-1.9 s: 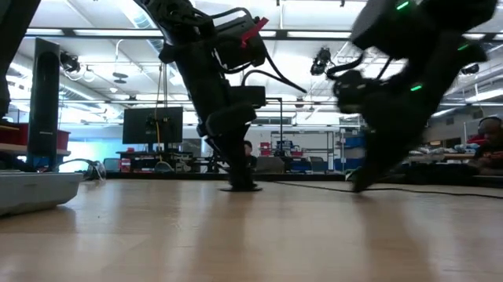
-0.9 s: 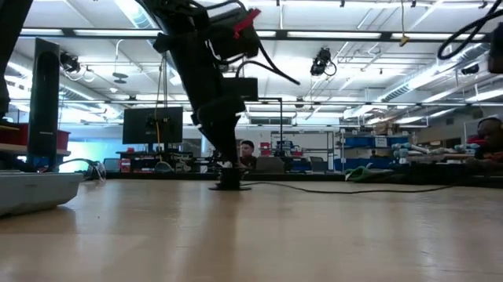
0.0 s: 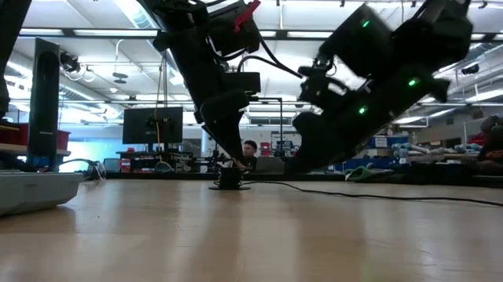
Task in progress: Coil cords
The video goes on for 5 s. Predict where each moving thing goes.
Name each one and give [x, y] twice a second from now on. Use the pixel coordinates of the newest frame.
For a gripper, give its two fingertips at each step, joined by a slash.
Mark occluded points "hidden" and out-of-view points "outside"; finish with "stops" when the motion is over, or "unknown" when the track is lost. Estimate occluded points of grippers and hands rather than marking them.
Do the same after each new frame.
black spool: [229, 179] [229, 179] [269, 181] [308, 184] [328, 185] [317, 184] [306, 184] [283, 183] [252, 181] [228, 179] [229, 179]
black cord: [369, 197] [369, 197] [381, 191] [394, 185] [401, 185] [401, 192] [396, 195] [385, 195] [372, 195] [362, 195] [362, 195]
robot's left gripper: [234, 155]/[240, 159] [231, 165]/[237, 169] [228, 164]/[233, 168] [225, 165]/[230, 170] [258, 149]/[264, 146] [292, 150]/[302, 148] [293, 166]/[303, 166] [267, 169]/[275, 176] [241, 170]/[245, 180] [224, 167]/[227, 173] [229, 170]/[234, 173]
robot's right gripper: [287, 174]/[297, 171] [287, 193]/[291, 192] [364, 190]/[364, 190] [469, 161]/[469, 161] [401, 191]/[401, 191] [346, 178]/[347, 178] [345, 177]/[346, 177] [349, 181]/[350, 181] [306, 152]/[306, 152] [273, 141]/[281, 143] [257, 178]/[265, 176]

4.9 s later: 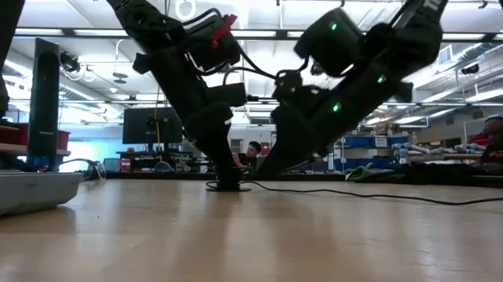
black spool: [229, 179] [228, 179] [230, 173] [228, 173] [223, 176] [220, 179] [220, 179] [218, 179] [216, 179] stops
black cord: [362, 195] [362, 193] [391, 184] [392, 182] [380, 182] [369, 182] [369, 182] [378, 186] [388, 190] [382, 186] [377, 183]
robot's left gripper: [229, 171]/[233, 174] [228, 170]/[232, 174] [229, 169]/[234, 171] [220, 171]/[224, 176] [224, 152]/[229, 153] [223, 163]/[226, 165] [219, 164]/[222, 167] [218, 164]/[222, 168] [213, 166]/[216, 170] stops
robot's right gripper: [260, 173]/[268, 173] [266, 188]/[266, 188] [354, 163]/[354, 163] [468, 172]/[468, 172] [337, 142]/[340, 142] [282, 169]/[292, 168] [281, 191]/[286, 191] [324, 181]/[324, 180] [440, 164]/[440, 164] outside [377, 123]/[384, 126]

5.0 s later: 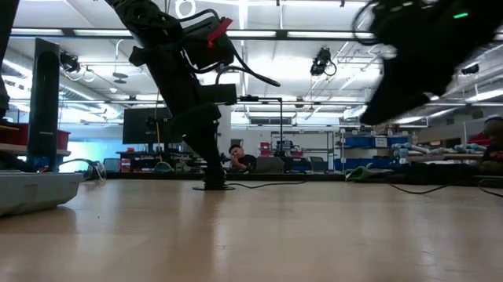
black spool: [214, 179] [214, 179] [220, 175] [251, 169] [270, 167] [253, 166] [245, 166] [262, 168] [275, 168] [279, 168] [279, 168]
black cord: [377, 183] [377, 183] [385, 184] [406, 185] [415, 186] [416, 190] [424, 192] [417, 187] [423, 188] stops
robot's left gripper: [215, 165]/[218, 169] [215, 165]/[219, 169] [216, 165]/[219, 169] [217, 164]/[220, 168] [216, 165]/[219, 169] [218, 165]/[222, 168] [210, 157]/[214, 161] [206, 157]/[210, 161] [215, 152]/[220, 155] stops
robot's right gripper: [367, 123]/[375, 125] [263, 162]/[267, 160] [276, 193]/[277, 193] [399, 169]/[399, 169] [463, 148]/[463, 148] [326, 141]/[329, 144] [265, 135]/[265, 135] [271, 138]/[271, 138] [273, 119]/[273, 119] [275, 133]/[275, 133] [277, 153]/[277, 153]

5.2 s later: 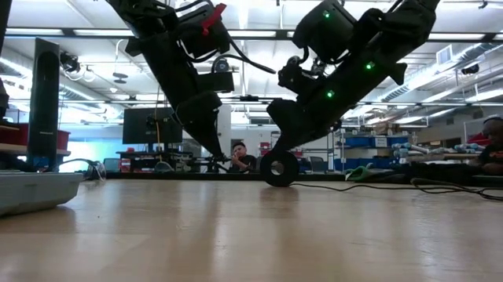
black spool: [279, 168] [279, 168] [277, 168] [268, 168] [269, 168] [265, 168] [265, 168] [264, 168] [256, 154] [248, 167] [248, 179]
black cord: [424, 188] [424, 188] [424, 189] [420, 189] [420, 189] [419, 189] [419, 189] [419, 189] [413, 187] [406, 190] [405, 191]
robot's left gripper: [215, 152]/[219, 156] [216, 155]/[220, 159] [218, 157]/[223, 160] [231, 152]/[235, 152] [239, 147]/[240, 147] [251, 137]/[252, 136] [260, 149]/[264, 150] [261, 148]/[264, 149] [256, 143]/[256, 143] [242, 174]/[242, 174] [242, 168]/[243, 175]
robot's right gripper: [276, 150]/[276, 150] [278, 146]/[278, 146] [273, 158]/[273, 158] [266, 157]/[266, 157] [287, 129]/[287, 129] [344, 127]/[344, 127] [348, 112]/[348, 112] [347, 111]/[347, 111] [344, 109]/[344, 109] stops

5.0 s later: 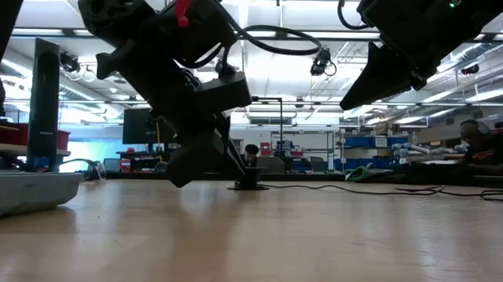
black cord: [405, 191] [405, 191] [405, 191] [405, 191] [405, 191] [405, 191] [405, 191] [405, 191] [408, 191] [426, 186] [430, 185]
robot's left gripper: [242, 168]/[243, 175] [257, 130]/[259, 134] [260, 143]/[261, 143] [253, 147]/[255, 149] [242, 156]/[245, 158] [248, 153]/[251, 156] [248, 161]/[250, 164] [248, 163]/[250, 167] [247, 164]/[250, 167] [243, 164]/[246, 169] [239, 165]/[242, 170]
robot's right gripper: [343, 107]/[343, 107] [344, 117]/[344, 117] [338, 140]/[338, 140] [320, 146]/[321, 146] [315, 145]/[318, 146] [306, 145]/[310, 148] [304, 144]/[309, 146] [276, 178]/[281, 176] [291, 197]/[291, 197] [381, 176]/[381, 176] [419, 141]/[419, 141]

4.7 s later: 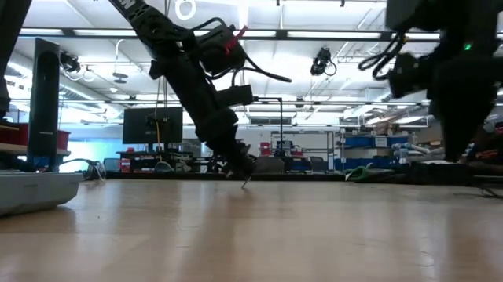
black spool: [243, 167] [259, 177] [267, 179] [268, 179] [268, 179] [268, 179] [265, 179] [250, 179] [243, 179] stops
black cord: [436, 180] [426, 188] [426, 190] [426, 190] [426, 190] [426, 190] [428, 189] [432, 188] stops
robot's left gripper: [239, 166]/[241, 171] [247, 159]/[250, 163] [251, 156]/[254, 158] [258, 150]/[262, 152] [263, 148]/[266, 148] [262, 163]/[265, 164] [257, 165]/[260, 168] [247, 167]/[250, 171] stops
robot's right gripper: [445, 163]/[445, 163] [357, 133]/[357, 132] [293, 172]/[296, 171] [287, 185]/[291, 182] [291, 194]/[291, 194] [286, 192]/[286, 191] [298, 196]/[298, 196] [407, 186]/[407, 186] [437, 156]/[437, 156] [296, 159]/[297, 157] [287, 197]/[288, 197]

